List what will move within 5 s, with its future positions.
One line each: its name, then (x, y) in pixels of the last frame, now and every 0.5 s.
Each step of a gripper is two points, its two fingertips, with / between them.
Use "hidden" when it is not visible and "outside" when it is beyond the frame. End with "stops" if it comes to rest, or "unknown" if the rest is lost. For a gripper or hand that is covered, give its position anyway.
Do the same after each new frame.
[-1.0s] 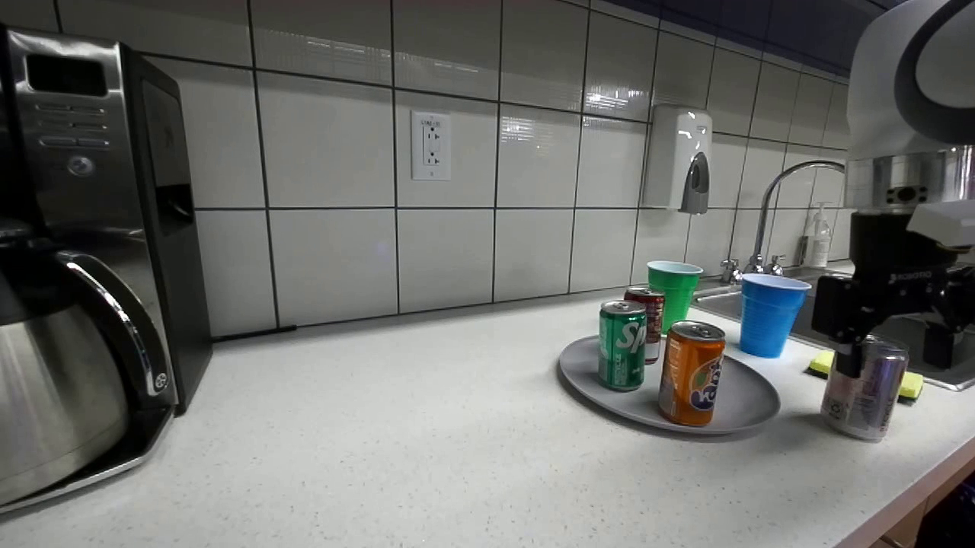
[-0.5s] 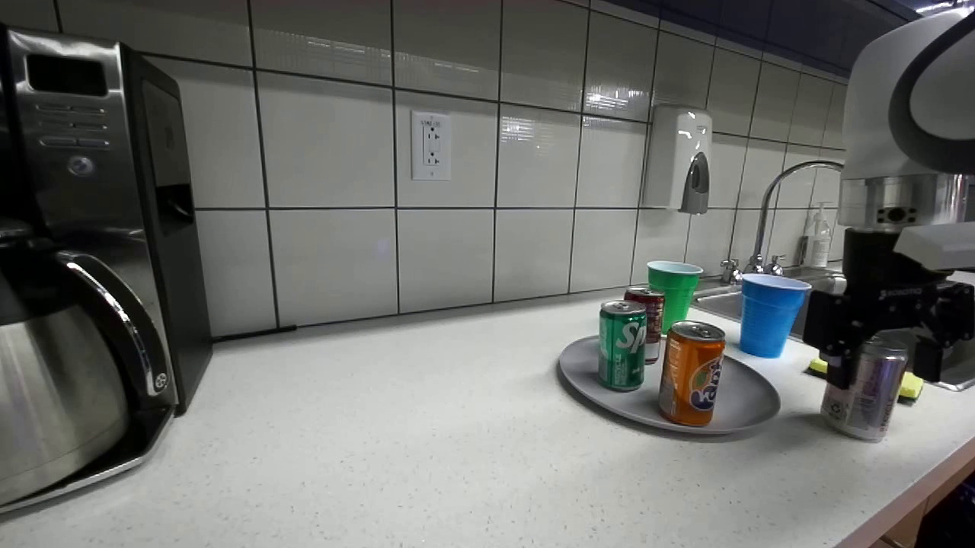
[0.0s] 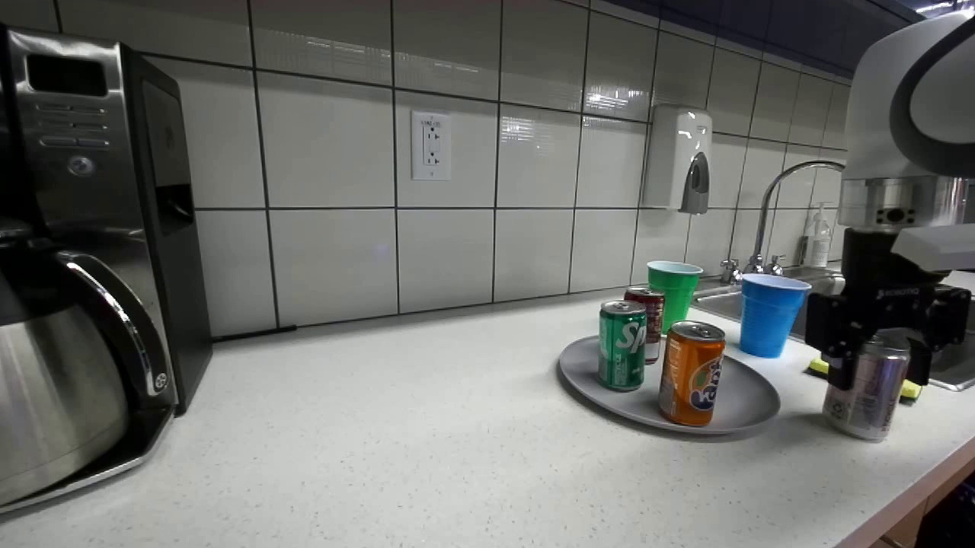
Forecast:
silver soda can: (865, 390) (866, 384) (853, 364) (832, 342) (817, 332) (787, 318) (756, 322) (730, 330) (723, 333) (718, 338) (715, 343)
gripper: (911, 380)/(842, 387) (894, 380)/(843, 385) (881, 362)/(831, 367) (858, 341)/(811, 347) (841, 330)/(795, 336) (815, 318)/(769, 322) (770, 317)/(728, 321) (744, 331)/(704, 335) (737, 333)/(697, 337) (737, 328)/(688, 332) (739, 318)/(679, 322)

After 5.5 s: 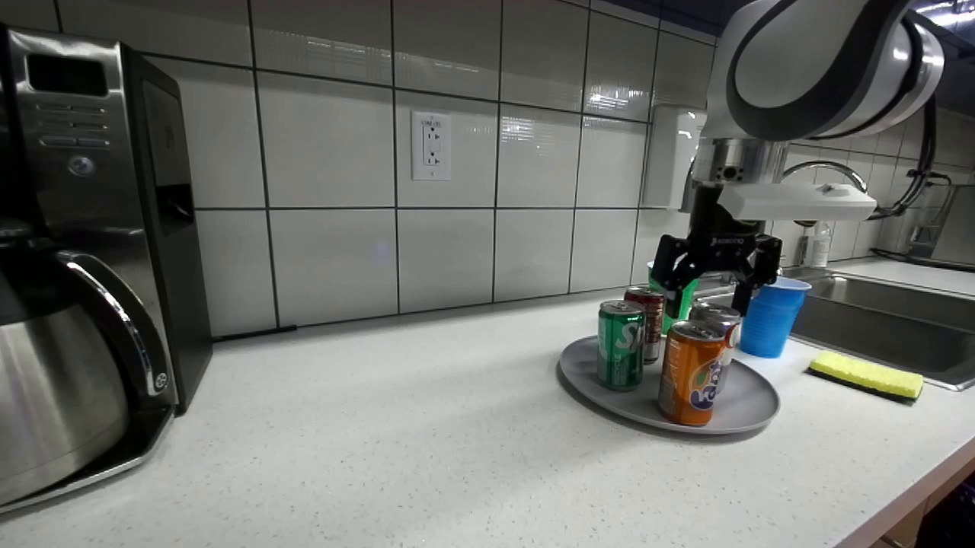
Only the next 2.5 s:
gripper: (734, 313)/(675, 317) (730, 311)/(672, 315) (730, 311)/(672, 315) (718, 294)/(660, 298) (721, 274)/(662, 276) (729, 263)/(669, 265)

